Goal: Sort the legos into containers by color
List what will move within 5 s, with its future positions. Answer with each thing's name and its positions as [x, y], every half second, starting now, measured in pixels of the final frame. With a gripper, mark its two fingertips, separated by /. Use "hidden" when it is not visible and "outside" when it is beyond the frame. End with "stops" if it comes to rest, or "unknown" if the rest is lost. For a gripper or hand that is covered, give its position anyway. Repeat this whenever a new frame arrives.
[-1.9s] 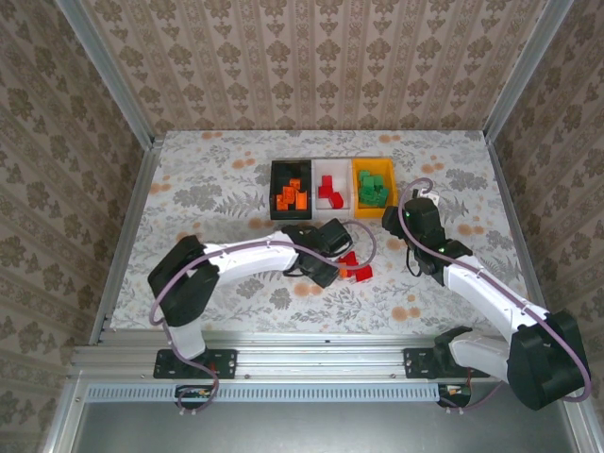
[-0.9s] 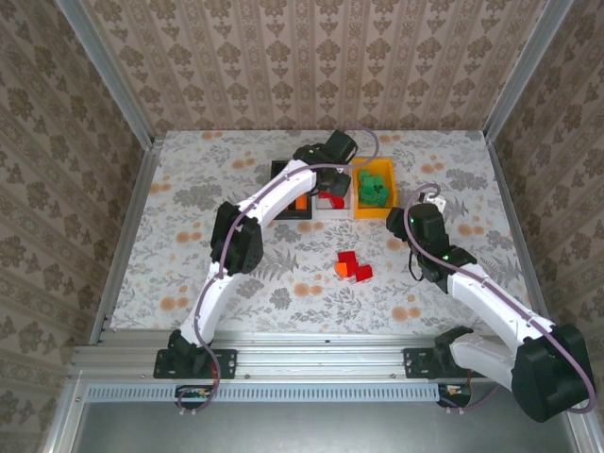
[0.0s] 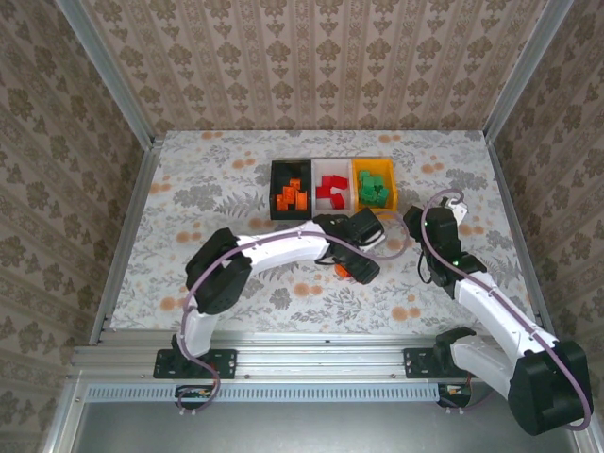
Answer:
red lego brick: hidden [363, 273] [363, 275] [363, 282] hidden hidden [367, 286] [367, 286] hidden hidden hidden
red lego brick: hidden [351, 268] [350, 271] [349, 277] [348, 282] stops
robot's left gripper: [349, 255]/[368, 274] [364, 256]/[381, 273] [367, 266]/[381, 280] [365, 274]/[375, 287] [364, 278]/[372, 288] [363, 278]/[370, 286] [362, 261]/[372, 273] [364, 273]/[376, 288] [361, 283]/[369, 292] [361, 281]/[366, 286] [341, 216]/[346, 220]

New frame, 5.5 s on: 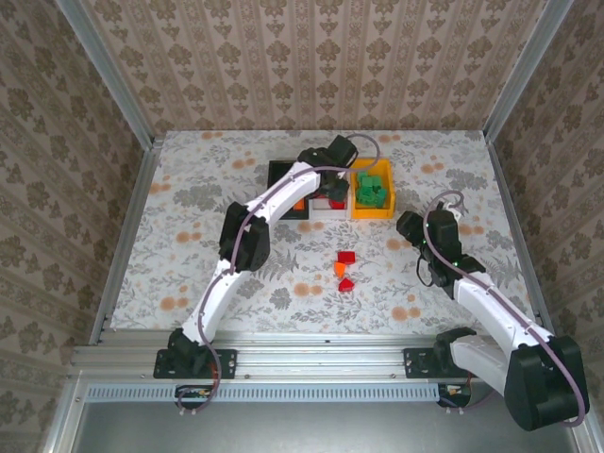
red lego brick: [345, 285] hidden hidden hidden hidden hidden hidden [329, 196] stops
robot's left gripper: [325, 189]/[338, 195] [312, 158]/[346, 169] [241, 196]/[267, 180] [249, 196]/[270, 177] [247, 194]/[268, 174] [248, 193]/[268, 173] [252, 192]/[270, 171] [253, 193]/[270, 171] [255, 193]/[272, 171] [270, 197]/[289, 177] [271, 198]/[289, 178]
robot's right gripper: [407, 217]/[426, 230] [357, 232]/[384, 232] [335, 294]/[361, 285] [338, 293]/[359, 286] [337, 287]/[351, 282] [338, 274]/[350, 270] [327, 188]/[339, 186] [324, 184]/[337, 182] [329, 196]/[349, 192] [333, 251]/[359, 248] [336, 251]/[355, 250]

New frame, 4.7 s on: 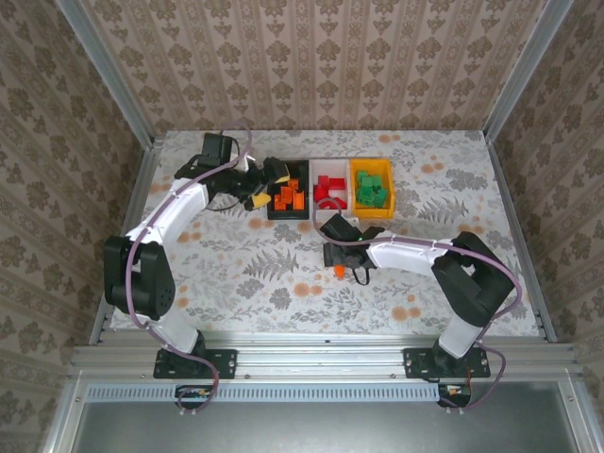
robot's left gripper: [271, 198]/[289, 177] [271, 200]/[290, 179] [271, 200]/[290, 180] [268, 200]/[287, 179] [253, 195]/[270, 172] [254, 196]/[270, 172] [260, 197]/[277, 174] [261, 197]/[277, 175] [259, 195]/[275, 173] [237, 188]/[251, 163] [236, 187]/[249, 162]
robot's right gripper: [333, 254]/[358, 253] [337, 252]/[354, 252] [339, 251]/[354, 250] [337, 227]/[352, 226] [326, 186]/[341, 186] [324, 178]/[343, 177] [326, 244]/[348, 240] [332, 268]/[348, 266] [323, 253]/[333, 251] [290, 205]/[299, 203] [285, 189]/[297, 187]

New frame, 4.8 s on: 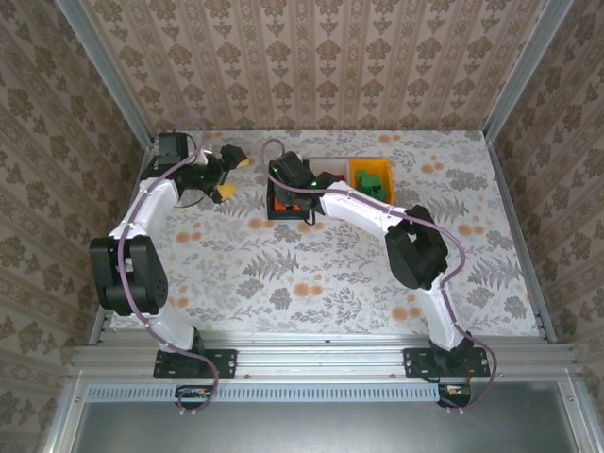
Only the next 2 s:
robot's left gripper: [236, 187]/[248, 162] [237, 186]/[249, 161] [228, 172]/[263, 168] [190, 217]/[224, 218] [178, 216]/[210, 215]
robot's right gripper: [284, 190]/[293, 188] [283, 184]/[301, 180] [321, 190]/[357, 177] [400, 208]/[437, 205] [401, 217]/[434, 215]

